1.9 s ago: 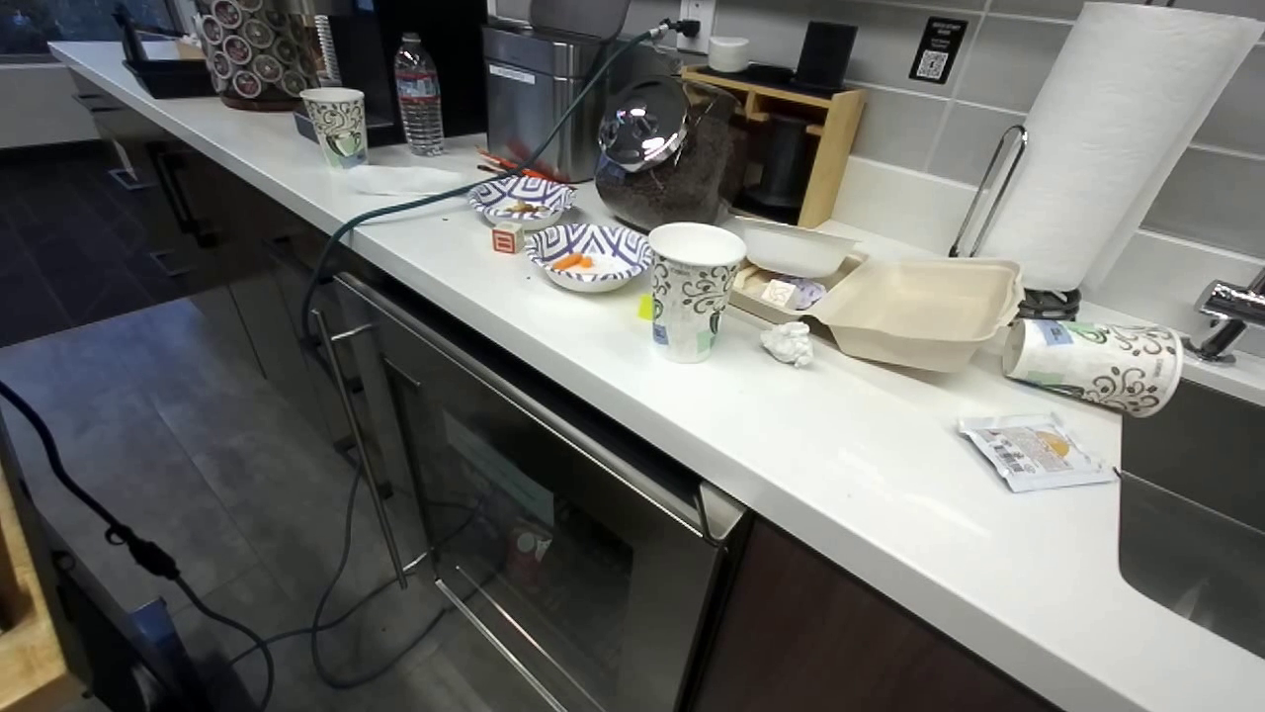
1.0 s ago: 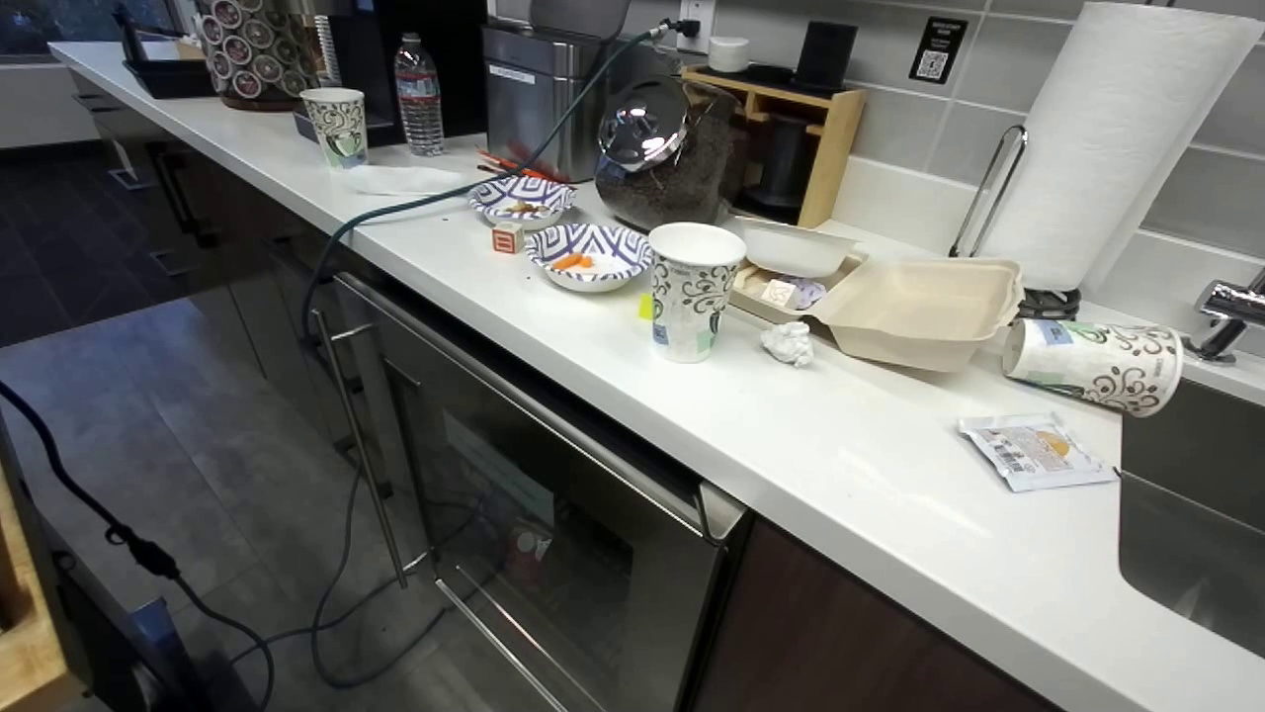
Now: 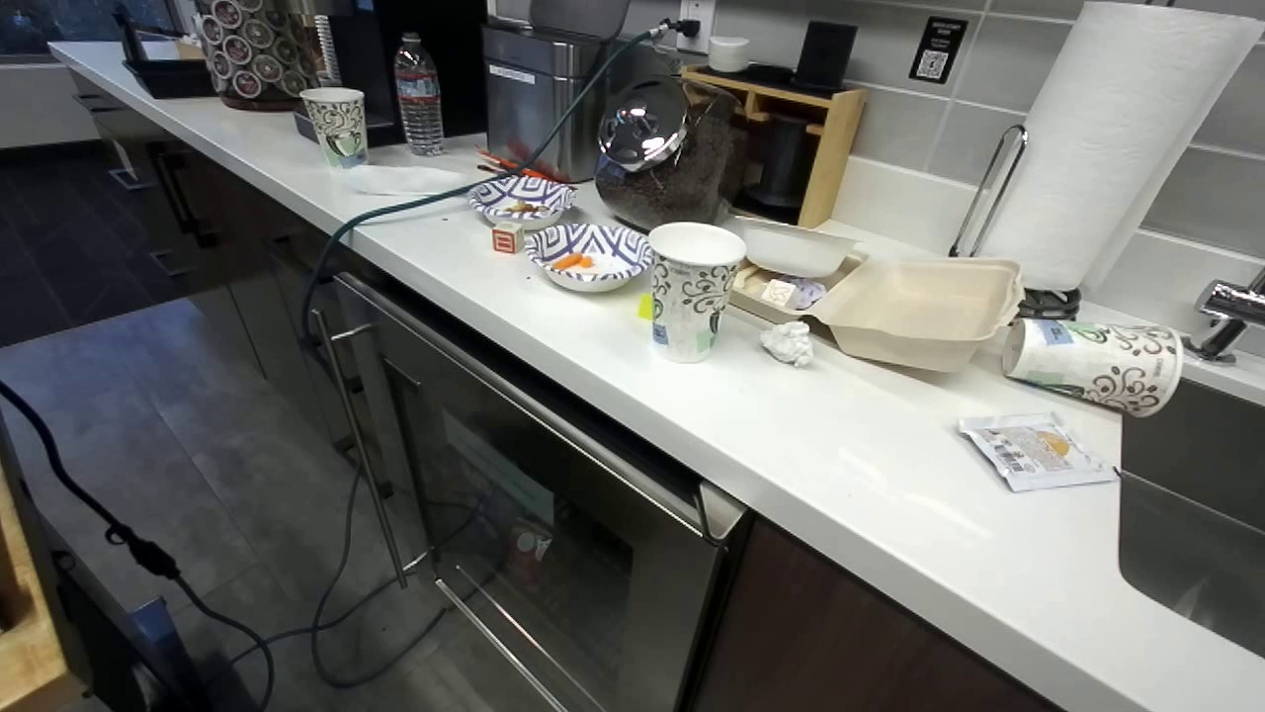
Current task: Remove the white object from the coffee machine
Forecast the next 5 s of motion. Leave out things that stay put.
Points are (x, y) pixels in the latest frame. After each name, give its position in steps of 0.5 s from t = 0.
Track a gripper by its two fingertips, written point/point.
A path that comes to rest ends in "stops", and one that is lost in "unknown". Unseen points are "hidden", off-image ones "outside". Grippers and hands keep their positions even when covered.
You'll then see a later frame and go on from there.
small white coffee pod: hidden hidden hidden hidden hidden hidden hidden (390, 105) (396, 108) (416, 150) (429, 168)
gripper: outside outside outside outside outside outside (340, 20)/(354, 19) (389, 91)/(403, 84) (396, 93)/(409, 87) (416, 138)/(429, 131) (428, 166)/(441, 156)

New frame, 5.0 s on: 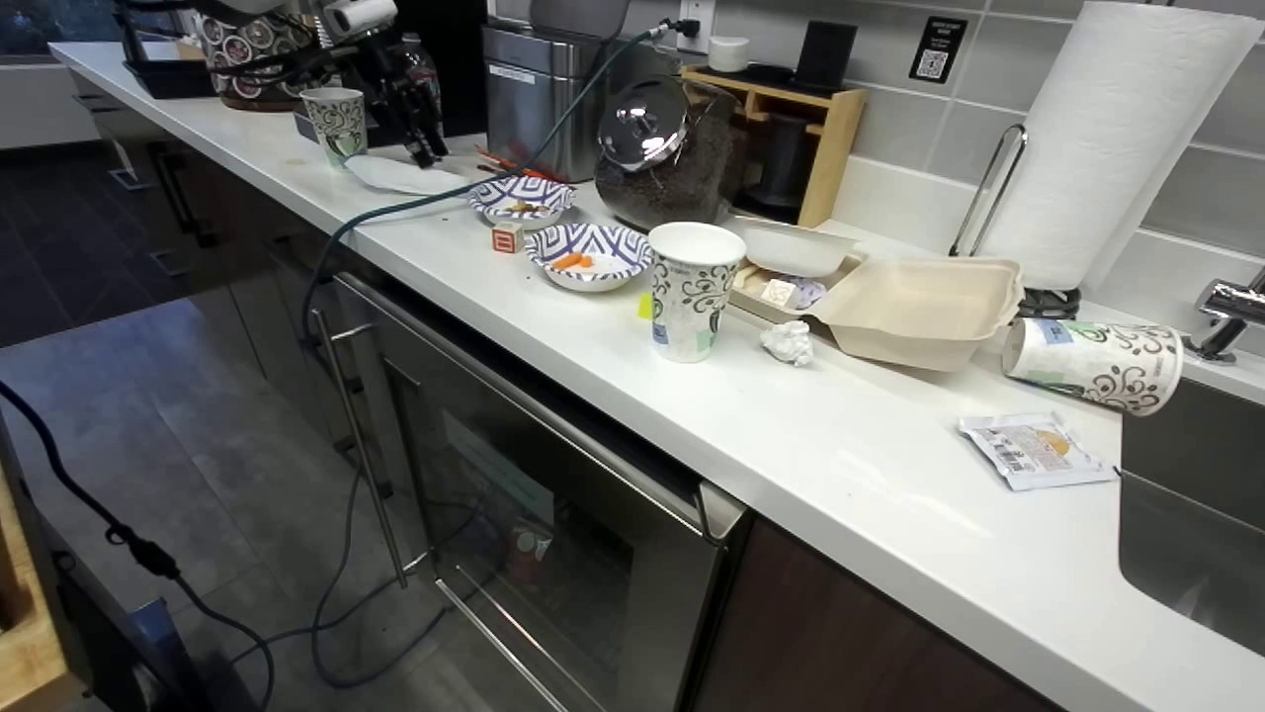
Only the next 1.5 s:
gripper: (428, 166)/(441, 156) (419, 170)/(440, 157) (412, 103)/(437, 85) (323, 4)/outside

